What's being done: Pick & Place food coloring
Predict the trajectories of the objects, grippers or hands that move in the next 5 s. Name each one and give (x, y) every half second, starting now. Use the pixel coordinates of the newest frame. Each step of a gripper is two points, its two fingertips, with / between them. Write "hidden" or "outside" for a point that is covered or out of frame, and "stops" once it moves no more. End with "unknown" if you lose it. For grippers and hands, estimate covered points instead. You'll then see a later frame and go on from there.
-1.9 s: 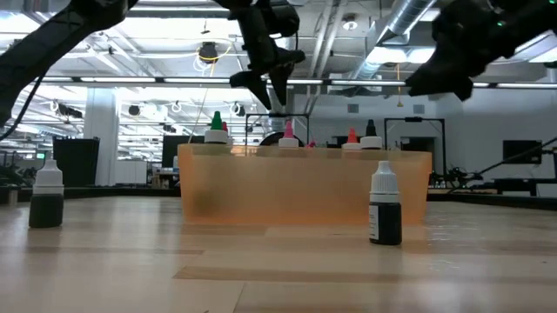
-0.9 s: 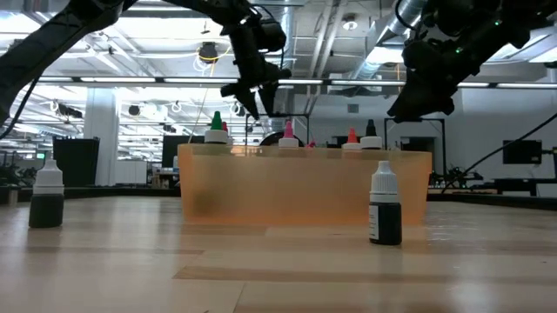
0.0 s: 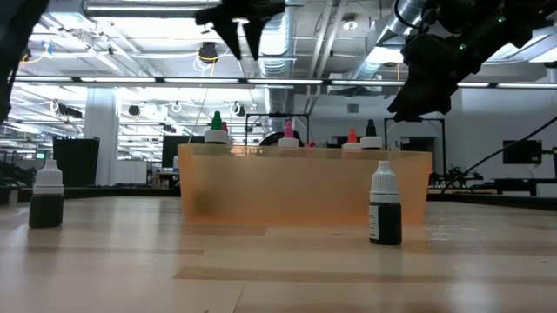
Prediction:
translucent orange plastic bin: (305, 185) (305, 185) (305, 185) (305, 185) (305, 185) (296, 185) (287, 184) stops
robot's left gripper: (239, 61)/(254, 61) (227, 86)/(241, 77) (188, 109)/(201, 98) (177, 121)/(190, 112) stops
robot's right gripper: (388, 112)/(392, 120) (388, 111)/(392, 120) (357, 116)/(363, 124) (353, 152)/(356, 161) (350, 179)/(353, 187) (348, 183)/(350, 190) (346, 181)/(348, 189) (345, 185)/(348, 190) (342, 185)/(344, 188) (360, 195)/(362, 197) (356, 196)/(359, 198)

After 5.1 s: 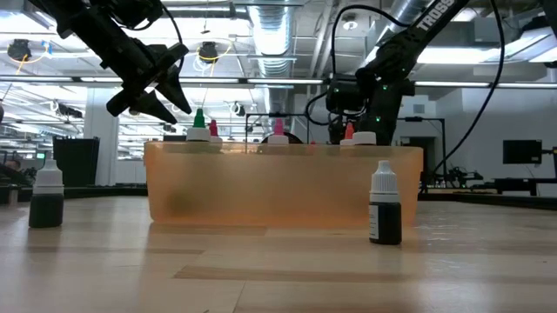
robot's right gripper: (357, 197)/(359, 198) (351, 198)/(354, 198) (359, 205)/(361, 205) (359, 205)/(360, 204) (359, 205)/(360, 205) (359, 200)/(360, 200) (361, 200)/(361, 200) (363, 200)/(362, 200) (360, 200)/(354, 197) (360, 200)/(350, 197) (359, 210)/(349, 208)

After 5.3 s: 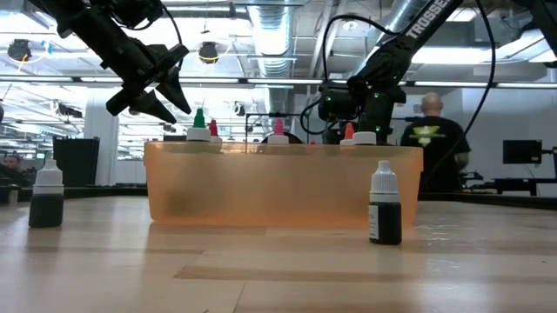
small dark dropper bottle with white cap: hidden hidden hidden hidden hidden hidden (335, 116) (303, 66) (270, 16) (253, 10) (240, 14)
robot's left gripper: (177, 122)/(190, 113) (177, 122)/(190, 113) (177, 122)/(190, 113) (177, 122)/(190, 113) (177, 122)/(190, 113) (181, 122)/(192, 111) (182, 119)/(193, 103) (180, 115)/(193, 97) (215, 54)/(219, 26) (209, 16)/outside (208, 19)/outside
robot's right gripper: (358, 210)/(349, 208) (358, 210)/(353, 209) (356, 208)/(354, 207) (355, 207)/(353, 206) (360, 190)/(357, 190) (354, 164)/(351, 163) (343, 117)/(339, 114) (338, 42)/(333, 38) (285, 8)/(281, 0) (261, 36)/(256, 29) (254, 32)/(250, 25)

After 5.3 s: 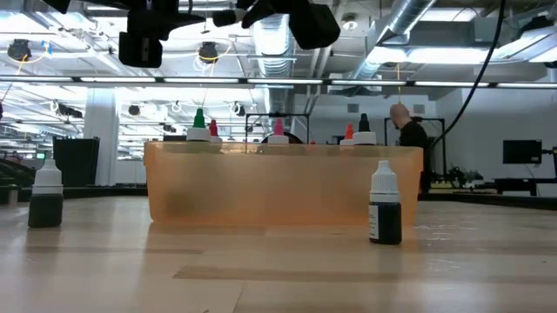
small dark dropper bottle with white cap: (232, 17) (220, 5) (215, 7) (211, 7) (206, 2) (204, 2) (202, 2) (200, 2) (200, 3) (202, 5) (205, 9)
robot's left gripper: (207, 17)/outside (205, 29)/outside (204, 30)/outside (211, 30)/outside (208, 31)/outside (209, 31)/outside (208, 28)/outside (208, 27)/outside (210, 17)/outside (210, 13)/outside (210, 23)/(213, 7)
robot's right gripper: (244, 24)/(240, 16) (234, 13)/(230, 5) (228, 19)/(225, 11) (225, 17)/(222, 9) (221, 14)/(218, 5) (219, 12)/(215, 4) (215, 11)/(211, 3) (213, 11)/(209, 3) (213, 12)/(209, 3) (215, 13)/(211, 4) (224, 14)/(220, 6)

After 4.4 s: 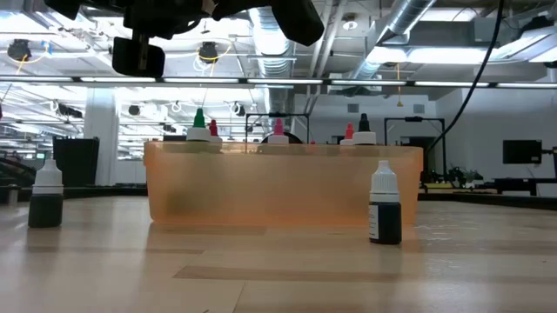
small dark dropper bottle with white cap: (201, 4) (205, 7) (208, 16) (215, 10) (215, 11) (213, 9) stops
robot's left gripper: (210, 13)/outside (212, 16)/(214, 1) (217, 27)/(219, 13) (227, 32)/(227, 19) (224, 20)/(223, 7) (223, 26)/(221, 14) (222, 25)/(220, 12) stops
robot's right gripper: (214, 13)/(210, 4) (221, 15)/(217, 7) (250, 18)/(249, 12) outside outside outside/(226, 8) outside/(227, 14) outside/(217, 25) outside/(216, 19) outside/(215, 16) (212, 1)/(214, 12)

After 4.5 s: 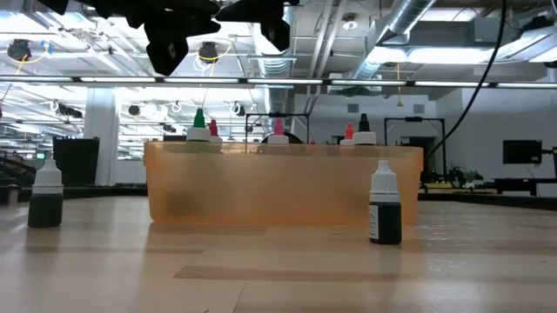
small dark dropper bottle with white cap: (211, 8) (210, 7) (210, 7) (210, 6) (210, 6) (210, 6) (209, 7) (208, 9) (211, 20) (234, 48) (273, 78)
robot's left gripper: (221, 24)/(219, 12) (222, 22)/(220, 9) (222, 22)/(220, 9) (222, 22)/(220, 9) (222, 22)/(220, 9) (222, 22)/(220, 9) (224, 30)/(222, 10) (221, 46)/(217, 12) (214, 44)/(206, 3) (191, 75)/(184, 38) (146, 127)/(142, 100)
robot's right gripper: outside/(215, 16) (212, 1)/(214, 12) (212, 0)/(214, 8) (212, 1)/(214, 7) (212, 1)/(213, 6) (212, 0)/(213, 5) outside/(212, 5) (212, 0)/(213, 5) (214, 11)/(216, 16) (232, 36)/(233, 40) (282, 71)/(282, 74)

